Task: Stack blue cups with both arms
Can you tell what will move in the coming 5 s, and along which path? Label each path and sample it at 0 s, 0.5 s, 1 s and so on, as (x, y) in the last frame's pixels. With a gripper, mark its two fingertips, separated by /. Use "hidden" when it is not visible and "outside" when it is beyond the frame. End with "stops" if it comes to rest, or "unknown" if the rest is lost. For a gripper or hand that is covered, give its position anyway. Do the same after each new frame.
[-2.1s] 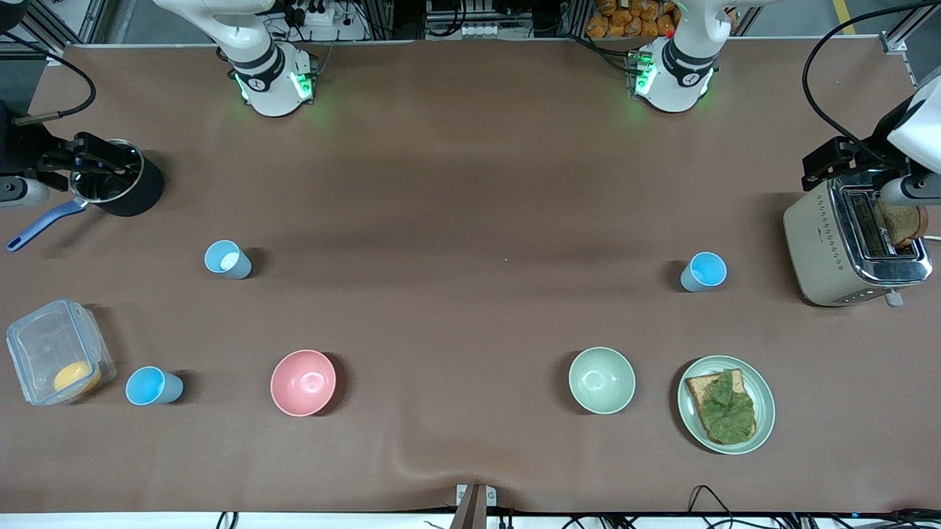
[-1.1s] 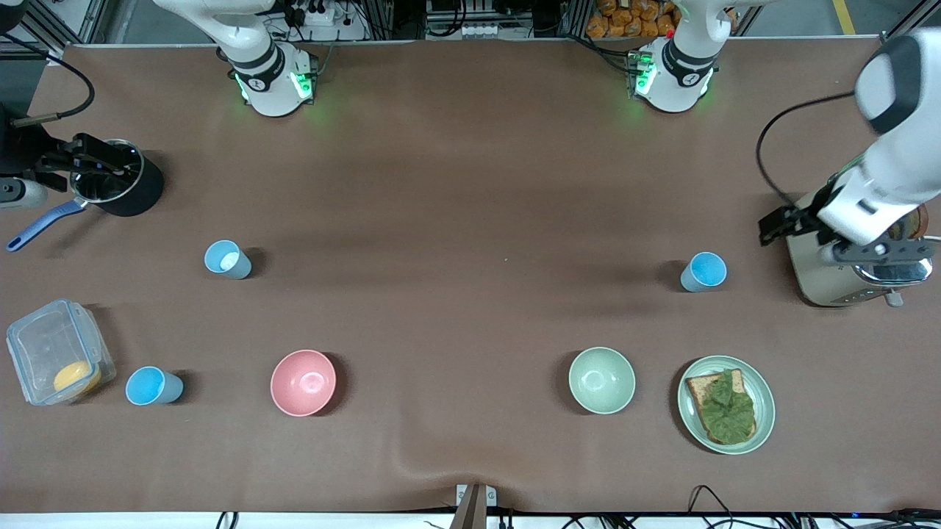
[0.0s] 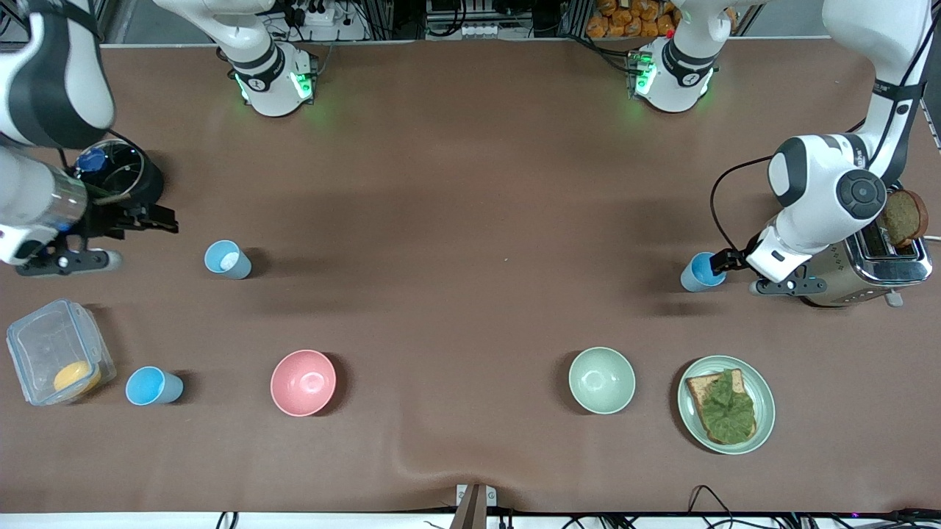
pale blue cup: (228, 260) (228, 260) (228, 260) (228, 260) (228, 260) (228, 260) (234, 262) (266, 267) (336, 259) (420, 243) (473, 237)
bright blue cup: (703, 272) (703, 272) (700, 273) (693, 272) (681, 267) (660, 266) (673, 267) (687, 268) (681, 268) (667, 267) (659, 267)
robot's left gripper: (716, 273)/(756, 272) (712, 275)/(744, 274) (719, 281)/(721, 281) (721, 273)/(722, 273) (697, 270)/(699, 270) (680, 268)/(682, 268) (693, 268)/(694, 268) (718, 271)/(719, 271) (708, 271)/(710, 271) (687, 269)/(689, 269) (682, 269)/(683, 269)
robot's right gripper: (124, 233)/(174, 228) (147, 254)/(192, 250) (149, 269)/(191, 265) (162, 272)/(200, 267) (175, 269)/(211, 265) (185, 266)/(215, 263) (214, 264)/(215, 264) (237, 271)/(237, 270) (320, 261)/(321, 261) (412, 236)/(413, 237) (460, 232)/(461, 232)

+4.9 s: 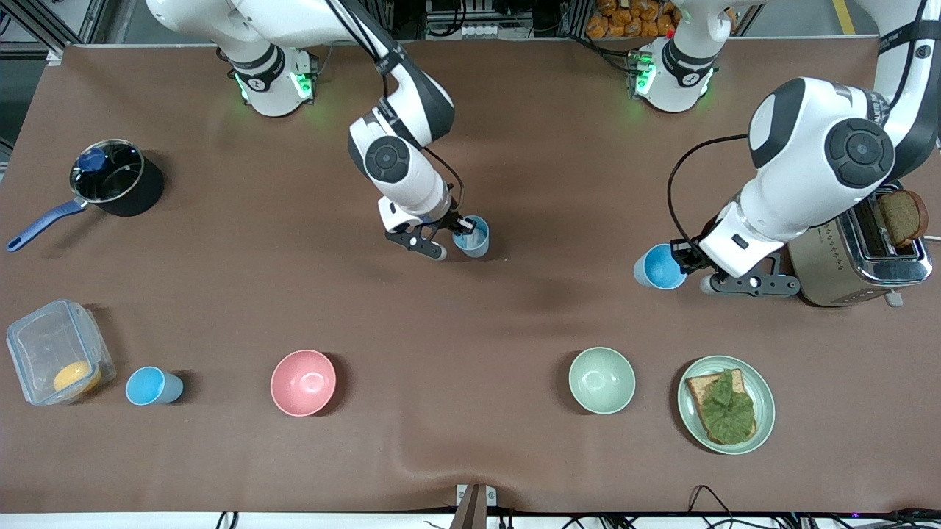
bright blue cup: (660, 267) (653, 263) (654, 261) (639, 251) (612, 235) (545, 219) (493, 222) (480, 227) (477, 233) stops
robot's left gripper: (683, 270)/(685, 270) (676, 267)/(677, 267) (677, 264)/(678, 264) (672, 259)/(673, 259) (637, 239)/(638, 239) (568, 219)/(569, 219) (502, 218)/(503, 218) (507, 228)/(508, 228) (497, 227)/(498, 227) (495, 227)/(496, 227) (491, 231)/(496, 229)
robot's right gripper: (458, 230)/(459, 231) (464, 234)/(466, 235) (454, 233)/(474, 242) (403, 232)/(440, 249) (313, 255)/(357, 263) (186, 234)/(233, 238) (113, 215)/(165, 214) (108, 215)/(161, 214) (72, 211)/(125, 210) (70, 210)/(128, 211) (61, 210)/(121, 212)

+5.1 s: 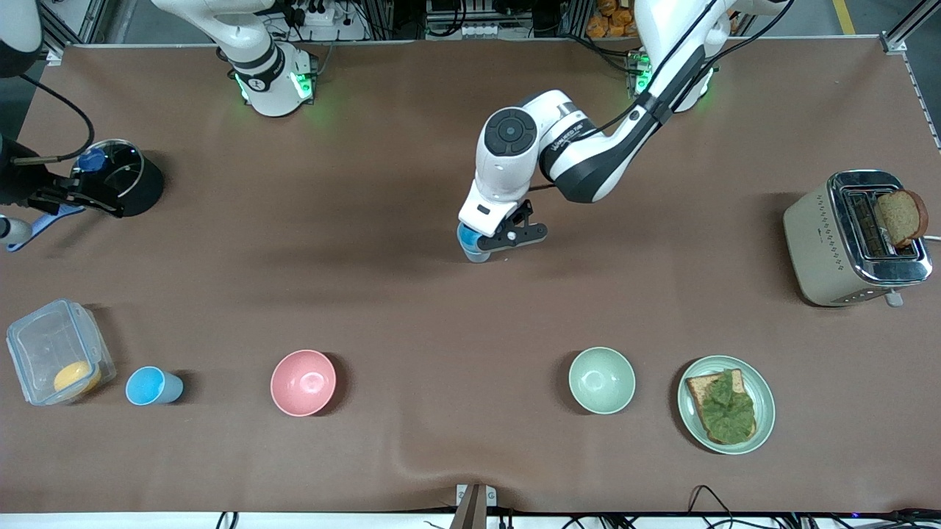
robot's left gripper: (488, 232)/(499, 230) (492, 256)/(533, 245) (617, 276)/(666, 259) (737, 283)/(790, 268) (780, 253)/(840, 243) (794, 229)/(858, 224) (804, 202)/(870, 200) (807, 198)/(872, 198) (791, 207)/(855, 207) (801, 197)/(864, 196) (801, 196)/(864, 195)
robot's right gripper: (60, 210)/(119, 212) (50, 192)/(107, 195) (46, 179)/(103, 181) (50, 178)/(107, 180) (54, 178)/(110, 180) (54, 178)/(110, 180) (54, 178)/(111, 180) (56, 178)/(112, 180) (57, 180)/(113, 182) (65, 182)/(120, 184) (67, 183)/(121, 185)

